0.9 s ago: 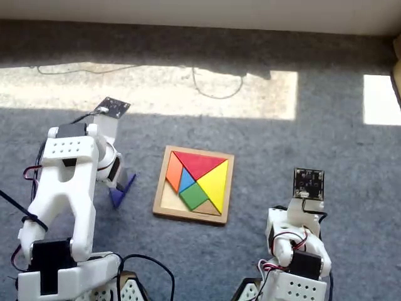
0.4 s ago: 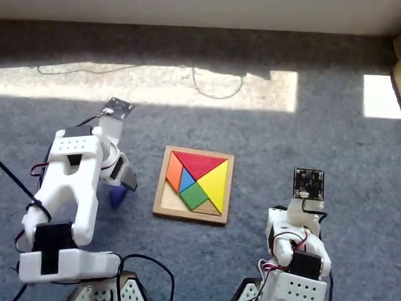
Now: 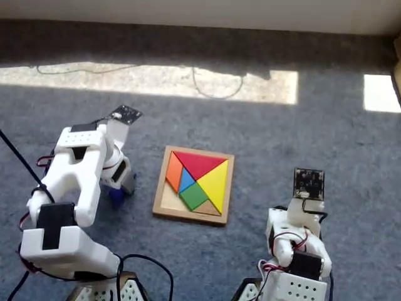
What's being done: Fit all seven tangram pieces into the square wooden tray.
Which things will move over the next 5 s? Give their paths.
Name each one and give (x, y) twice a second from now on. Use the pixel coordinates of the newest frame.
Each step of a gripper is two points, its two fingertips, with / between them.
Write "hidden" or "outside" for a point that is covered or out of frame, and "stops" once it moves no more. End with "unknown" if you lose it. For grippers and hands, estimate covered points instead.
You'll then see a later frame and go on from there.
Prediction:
purple triangle tangram piece: (120, 189) (117, 189) (127, 191) (156, 188) (173, 197) stops
left gripper: (108, 186)/(131, 194) (107, 187)/(126, 195) (117, 189)/(138, 198) (143, 185)/(168, 188) (157, 197)/(185, 191) (155, 196)/(189, 184) (154, 195)/(193, 177) (140, 189)/(173, 173) (123, 182)/(146, 170) (111, 177)/(127, 167) (107, 172)/(121, 162)

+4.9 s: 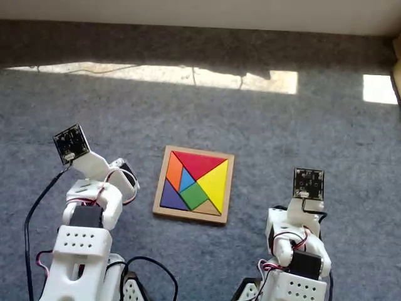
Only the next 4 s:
left gripper: (108, 175)/(122, 164) (106, 160)/(116, 151) (107, 153)/(114, 147) (110, 177)/(118, 175) (113, 198)/(120, 199) (113, 204)/(120, 206) stops

